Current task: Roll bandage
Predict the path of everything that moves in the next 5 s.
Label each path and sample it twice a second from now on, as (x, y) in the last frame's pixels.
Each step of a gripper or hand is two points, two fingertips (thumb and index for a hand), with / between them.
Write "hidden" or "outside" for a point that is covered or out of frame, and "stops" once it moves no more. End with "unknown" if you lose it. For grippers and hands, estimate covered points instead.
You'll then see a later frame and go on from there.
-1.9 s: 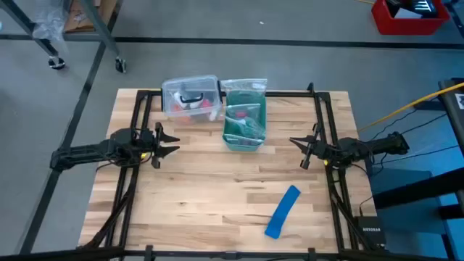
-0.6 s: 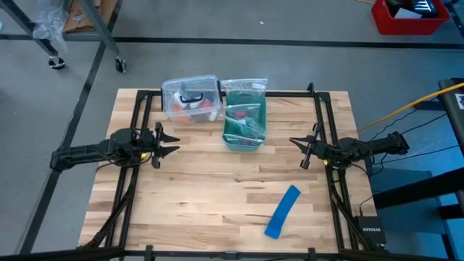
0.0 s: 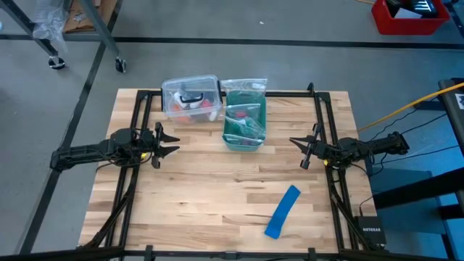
robot's right gripper: (289, 140)/(289, 139) (289, 140)/(290, 138) (290, 140)/(291, 139) (292, 138)/(292, 137) (294, 140)/(295, 139) (281, 168)/(281, 167) (292, 194)/(292, 194) (291, 192)/(291, 192) (295, 188)/(295, 188) (294, 186)/(293, 186) (296, 192)/(295, 190)

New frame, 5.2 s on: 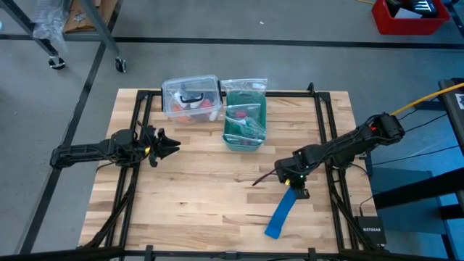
robot's left gripper: (181, 145)/(180, 149) (181, 145)/(180, 149) (181, 145)/(180, 149) (185, 161)/(184, 163) (218, 189)/(218, 189) (251, 211)/(251, 211) (265, 222)/(265, 222) (268, 239)/(268, 239) (275, 234)/(275, 234) (273, 231)/(273, 231) (278, 217)/(278, 217)

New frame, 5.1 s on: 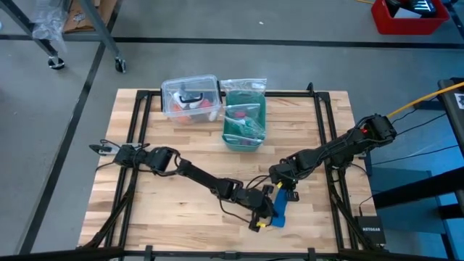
blue bandage: (281, 205) (281, 205) (281, 204) (281, 204) (281, 201) (282, 198) (282, 199) (281, 201) (282, 200) (284, 196) (286, 193)
robot's left gripper: (279, 214)/(279, 214) (281, 207)/(281, 207) (279, 218)/(279, 218) (276, 222)/(276, 222) (278, 207)/(278, 207) (279, 197)/(279, 197) (282, 194)/(282, 194) (274, 221)/(274, 221) (275, 214)/(275, 214) (281, 202)/(281, 202) (283, 182)/(283, 182)
robot's right gripper: (284, 185)/(284, 185) (284, 185)/(284, 185) (284, 186)/(284, 183) (284, 187)/(284, 184) (285, 180)/(285, 177) (289, 170)/(288, 167) (292, 166)/(292, 162) stops

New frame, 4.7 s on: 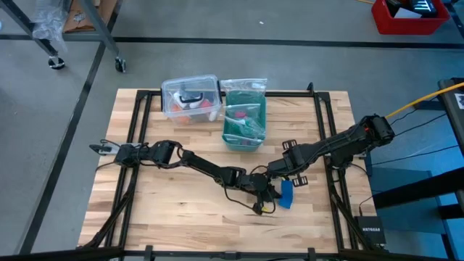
blue bandage: (286, 194) (286, 193) (287, 191) (288, 189) (289, 187) stops
robot's left gripper: (282, 192)/(282, 192) (284, 185)/(284, 185) (283, 200)/(283, 200) (282, 198)/(282, 198) (284, 178)/(284, 178) (286, 177)/(286, 177) (282, 195)/(282, 195) (269, 187)/(269, 187) (262, 139)/(262, 139) (258, 167)/(258, 167) (259, 172)/(259, 172)
robot's right gripper: (294, 166)/(293, 163) (295, 165)/(294, 161) (294, 162)/(294, 158) (291, 163)/(290, 159) (288, 164)/(287, 161) (288, 164)/(288, 161) (288, 163)/(287, 159) (288, 162)/(287, 158) (281, 162)/(281, 159) (280, 150)/(280, 146) (275, 139)/(276, 136)

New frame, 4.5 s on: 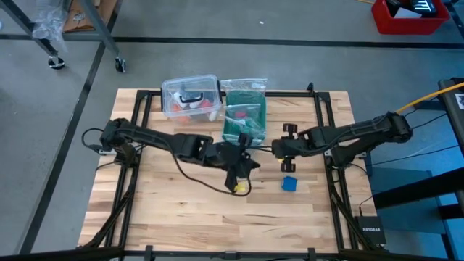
robot's left gripper: (258, 167)/(258, 167) (259, 172)/(259, 172) (261, 178)/(261, 178) (261, 172)/(261, 172) (261, 182)/(261, 182) (252, 207)/(252, 207) (249, 219)/(249, 219) (250, 218)/(250, 218) (241, 219)/(241, 219) (231, 224)/(231, 224) (234, 152)/(234, 152)
robot's right gripper: (280, 150)/(280, 146) (275, 139)/(276, 136) (245, 155)/(245, 151) (245, 175)/(244, 171) (242, 173)/(241, 169) (246, 174)/(245, 170) (243, 155)/(244, 151) (239, 137)/(240, 134) (241, 167)/(240, 163) (237, 152)/(236, 148) (270, 123)/(270, 118)

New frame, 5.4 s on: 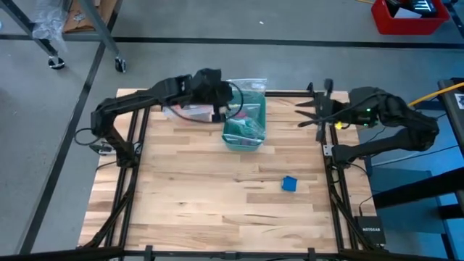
human hand: outside (194, 248)/(192, 232) (193, 243)/(195, 229) (192, 239)/(197, 226) (191, 239)/(194, 225) outside outside outside outside outside outside
robot's left gripper: (233, 95)/(233, 95) (226, 75)/(229, 83) (225, 74)/(227, 82) (229, 79)/(230, 88) (228, 75)/(229, 84) (222, 72)/(224, 79) (225, 83)/(227, 89) (228, 90)/(230, 94) (233, 97)/(233, 100) (233, 97)/(233, 97) (235, 79)/(235, 80)
robot's right gripper: (295, 111)/(296, 106) (305, 103)/(306, 99) (300, 108)/(301, 103) (293, 111)/(294, 106) (293, 111)/(294, 107) (292, 114)/(292, 109) (289, 117)/(289, 112) stops

